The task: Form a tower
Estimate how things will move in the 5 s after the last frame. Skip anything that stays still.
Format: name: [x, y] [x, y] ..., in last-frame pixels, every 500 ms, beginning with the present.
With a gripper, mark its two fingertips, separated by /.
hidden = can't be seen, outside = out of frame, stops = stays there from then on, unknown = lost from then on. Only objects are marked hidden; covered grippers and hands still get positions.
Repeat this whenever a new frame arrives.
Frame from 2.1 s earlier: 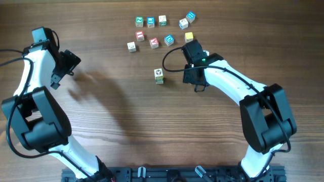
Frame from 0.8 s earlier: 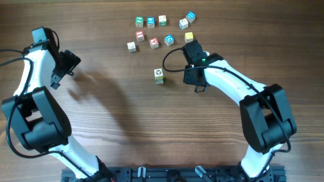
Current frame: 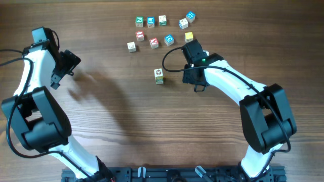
robot's right gripper: [189, 77]/[200, 79] [191, 78]/[198, 79] [192, 79]/[198, 80] [190, 56]/[196, 56] [165, 56]/[172, 55] [157, 62]/[164, 61] [156, 63]/[163, 61] [156, 61]/[163, 60] [157, 62]/[163, 61] [157, 70]/[163, 68] [157, 71]/[163, 70]

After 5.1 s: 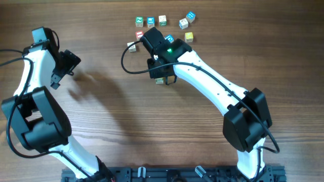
robot's right gripper: [157, 71]/[163, 70] [155, 70]/[162, 69] [154, 71]/[163, 69] [154, 72]/[165, 71] [153, 54]/[180, 56] [147, 71]/[169, 71] [152, 76]/[169, 76] [157, 75]/[165, 76] [152, 75]/[169, 76] [158, 50]/[175, 52] [178, 82]/[178, 82]

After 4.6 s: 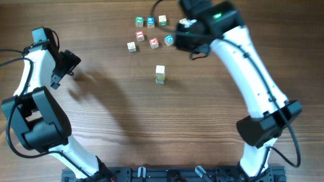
robot's right gripper: [180, 45]/[185, 46] [177, 86]/[177, 86] [174, 88]/[174, 88] [168, 83]/[168, 83] [166, 80]/[166, 80] [165, 81]/[165, 81] [165, 77]/[165, 77] [168, 80]/[168, 80] [167, 77]/[167, 77] stops

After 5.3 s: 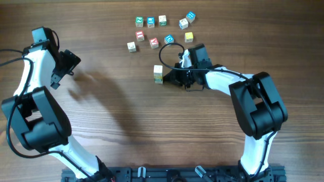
robot's right gripper: [165, 79]/[165, 79] [165, 76]/[165, 76] [167, 77]/[167, 77] [165, 75]/[165, 75] [180, 58]/[184, 61] [180, 18]/[204, 18] [181, 38]/[200, 36] [185, 35]/[196, 34] [187, 35]/[194, 35] [186, 36]/[192, 36] [192, 26]/[198, 26]

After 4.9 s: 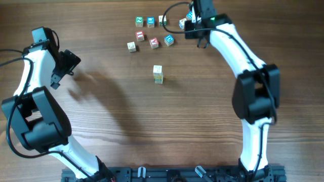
robot's right gripper: [189, 31]/[194, 30] [183, 43]/[190, 44] [161, 59]/[167, 59] [158, 60]/[165, 61] [154, 65]/[161, 65] [153, 65]/[160, 66] [154, 65]/[161, 66] [154, 65]/[161, 66] [152, 65]/[162, 66] [153, 65]/[161, 66] [145, 63]/[170, 66]

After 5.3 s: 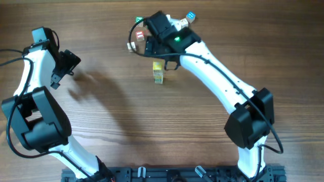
robot's left gripper: [59, 83]/[75, 66] [59, 83]/[75, 66] [59, 83]/[75, 66] [59, 83]/[75, 66] [69, 79]/[84, 61] [86, 87]/[104, 72] [84, 84]/[102, 68] [45, 81]/[73, 67] [60, 113]/[87, 97] [34, 52]/[66, 46] [42, 81]/[77, 82]
robot's right gripper: [152, 48]/[177, 52] [206, 38]/[230, 46] [205, 20]/[229, 29] stops

